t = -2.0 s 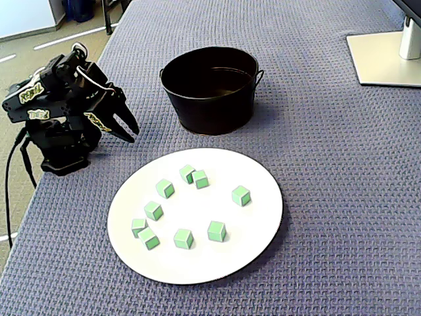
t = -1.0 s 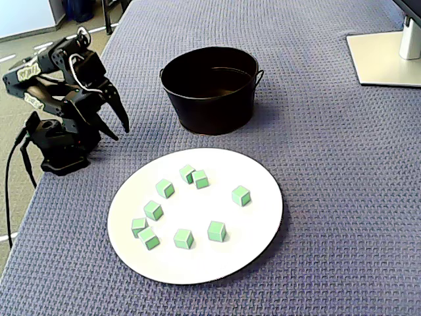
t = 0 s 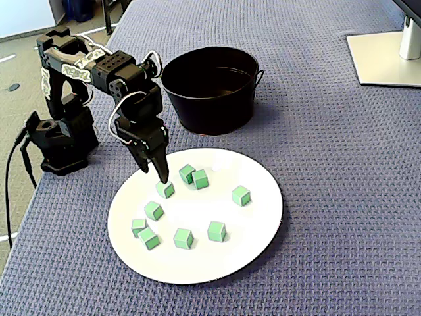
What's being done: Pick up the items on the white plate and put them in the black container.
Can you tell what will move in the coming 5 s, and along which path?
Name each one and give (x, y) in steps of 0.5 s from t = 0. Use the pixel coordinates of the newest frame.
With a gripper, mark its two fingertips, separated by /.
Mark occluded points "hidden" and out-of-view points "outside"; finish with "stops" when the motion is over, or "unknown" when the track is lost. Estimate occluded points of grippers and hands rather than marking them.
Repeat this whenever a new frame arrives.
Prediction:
green cube: (165, 188) (165, 188) (171, 167) (201, 64) (220, 85) (214, 96) (205, 97) stops
green cube: (188, 174) (188, 174) (188, 174) (188, 174) (188, 174) (188, 174) (188, 174) (188, 174) (187, 174) (185, 152) (190, 30)
black robot gripper: (147, 172)/(164, 182) (153, 179)/(168, 189) (163, 164)/(177, 171) (191, 66)/(208, 58) (208, 67)/(223, 48) (198, 110)/(211, 90) (184, 154)/(198, 134) (179, 177)/(201, 155) (182, 180)/(202, 159) (184, 161)/(194, 147) (192, 39)/(198, 24)

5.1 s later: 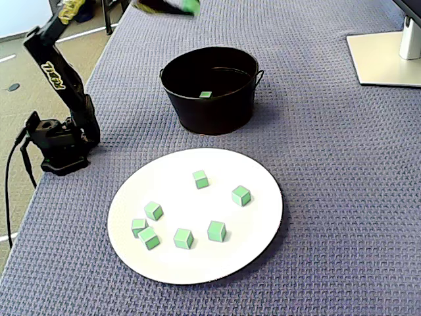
green cube: (200, 179) (200, 179) (200, 179) (200, 179) (201, 179) (203, 179) (194, 97) (190, 50) (197, 102) (197, 102) hidden
black robot gripper: (193, 14)/(199, 0) (191, 54)/(206, 34) (172, 134)/(200, 119) (183, 177)/(208, 165) (192, 178)/(213, 167) (194, 181)/(209, 172) (188, 102)/(196, 90) (184, 46)/(194, 26) (191, 119)/(210, 107) (200, 180)/(218, 189) (212, 188)/(229, 194)

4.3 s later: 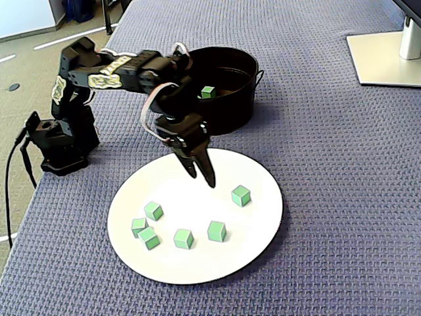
green cube: (241, 196) (240, 195) (239, 195) (237, 192) (213, 77) (195, 72) (194, 91) (195, 98) stops
green cube: (153, 211) (153, 211) (153, 211) (153, 211) (153, 211) (153, 211) (153, 211) (153, 211) (153, 210) (159, 192) (178, 149)
black robot gripper: (195, 177)/(213, 187) (207, 185)/(224, 192) (220, 193)/(235, 198) (228, 198)/(241, 200) (204, 83)/(220, 74) (187, 81)/(198, 65) (150, 131)/(161, 118) (135, 183)/(150, 186) (139, 205)/(154, 217) (149, 192)/(163, 198) (169, 151)/(182, 149)

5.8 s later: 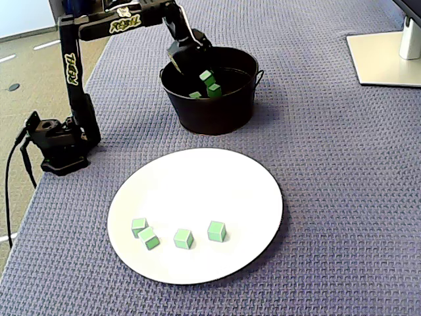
green cube: (207, 78) (210, 100) stops
green cube: (139, 228) (139, 228) (139, 228) (139, 228) (139, 228) (139, 228) (125, 208) (183, 51) hidden hidden hidden
black robot gripper: (200, 86)/(213, 71) (171, 82)/(196, 59) (126, 132)/(158, 103) (118, 208)/(150, 193) (124, 220)/(153, 207) (130, 232)/(156, 222) (117, 211)/(137, 208) (181, 58)/(192, 44) (202, 66)/(217, 46) (171, 91)/(190, 65) (139, 119)/(158, 101)

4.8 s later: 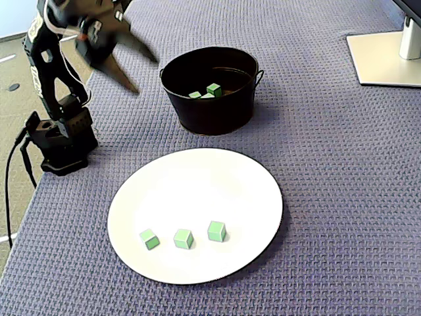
green cube: (149, 238) (149, 238) (149, 238) (145, 235) (139, 229) (140, 228) (154, 177) (181, 103) (191, 97) (200, 92) (200, 92)
black robot gripper: (138, 93)/(158, 63) (140, 159)/(157, 158) (143, 216)/(157, 238) (146, 223)/(156, 238) (143, 223)/(150, 235) (136, 224)/(145, 241) (147, 177)/(156, 181) (170, 98)/(188, 86) (178, 73)/(204, 50) (184, 68)/(216, 40) (178, 143)/(208, 130)

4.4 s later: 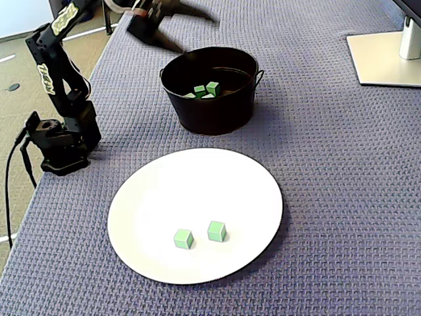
green cube: (184, 238) (184, 238) (184, 238) (181, 238) (173, 234) (193, 60) (197, 44) hidden hidden hidden hidden
green cube: (216, 231) (216, 231) (216, 231) (216, 231) (216, 231) (216, 231) (216, 231) (216, 231) (215, 230) (206, 227) (198, 223)
black robot gripper: (185, 53)/(218, 22) (179, 128)/(210, 112) (174, 203)/(202, 202) (170, 235)/(193, 240) (166, 229)/(183, 238) (184, 64)/(203, 54) (191, 51)/(207, 38) (187, 88)/(216, 68) (183, 206)/(210, 208) (183, 214)/(205, 216) (183, 222)/(200, 223)

